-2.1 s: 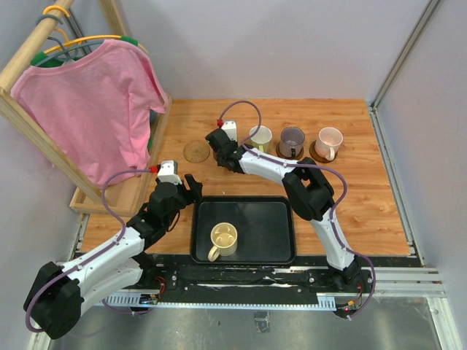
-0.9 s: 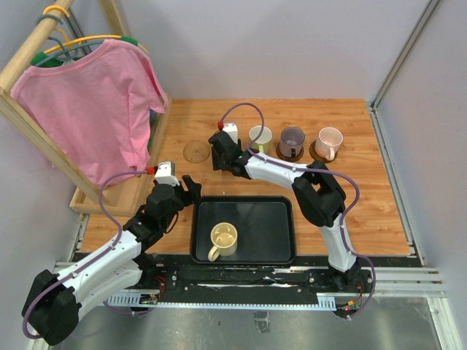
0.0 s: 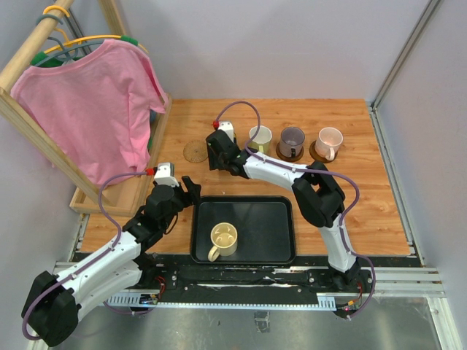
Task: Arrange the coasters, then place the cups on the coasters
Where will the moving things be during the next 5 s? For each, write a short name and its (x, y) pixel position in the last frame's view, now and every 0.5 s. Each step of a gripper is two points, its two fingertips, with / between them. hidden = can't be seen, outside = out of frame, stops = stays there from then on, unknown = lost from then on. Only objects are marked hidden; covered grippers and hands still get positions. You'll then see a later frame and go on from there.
cream mug: (223, 241) (223, 241) (223, 241) (223, 241) (223, 241) (223, 241) (223, 239) (222, 236) (219, 231) (195, 189) (186, 166)
robot's left gripper: (182, 187)/(200, 185) (182, 190)/(204, 189) (194, 195)/(216, 199) (205, 216)/(228, 224) (205, 236)/(229, 247) (205, 241)/(227, 248) (208, 246)/(221, 252) (215, 247)/(218, 248) (212, 238)/(215, 240) (198, 203)/(202, 203) (185, 176)/(188, 176)
robot's right gripper: (213, 162)/(226, 160) (217, 169)/(234, 166) (245, 158)/(270, 156) (277, 162)/(305, 163) (303, 167)/(331, 171) (306, 169)/(334, 174) (304, 171)/(331, 175) (300, 173)/(326, 177) (297, 175)/(324, 178) (299, 178)/(325, 180) (310, 174)/(337, 179)

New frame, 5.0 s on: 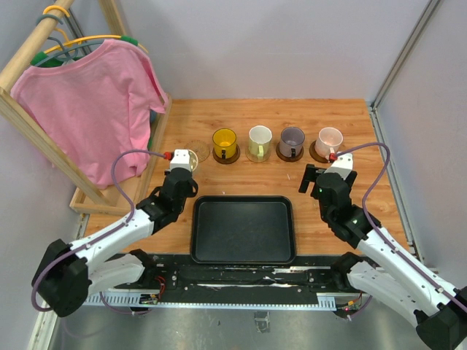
cream mug: (186, 165) (191, 149) (195, 139) (193, 140) stops
robot's left gripper: (185, 177)/(188, 177) (189, 158)/(192, 158) (194, 148)/(196, 148) (191, 154)/(194, 154) (191, 154)/(194, 154) (192, 153)/(195, 153) (192, 155)/(195, 154) (192, 156)/(195, 156) (192, 155)/(195, 155) (186, 155)/(201, 154) (180, 151)/(200, 149)
robot's right gripper: (307, 175)/(335, 179) (317, 172)/(344, 178) (316, 173)/(343, 179) (313, 173)/(340, 178) (313, 173)/(340, 178) (312, 173)/(339, 178) (311, 173)/(338, 178) (311, 173)/(337, 179) (308, 174)/(334, 179) stops

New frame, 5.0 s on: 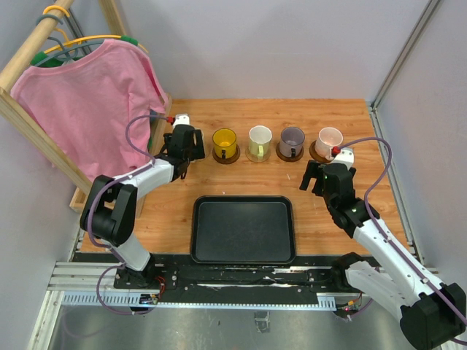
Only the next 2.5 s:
robot's left gripper: (179, 151)/(198, 148) (174, 156)/(194, 154) (171, 158)/(191, 156) (169, 155)/(191, 152) (155, 156)/(178, 148) (150, 165)/(173, 155)
robot's right gripper: (306, 175)/(331, 180) (305, 175)/(331, 180) (305, 175)/(331, 180) (308, 175)/(334, 180) (339, 169)/(366, 182) (357, 173)/(381, 191)

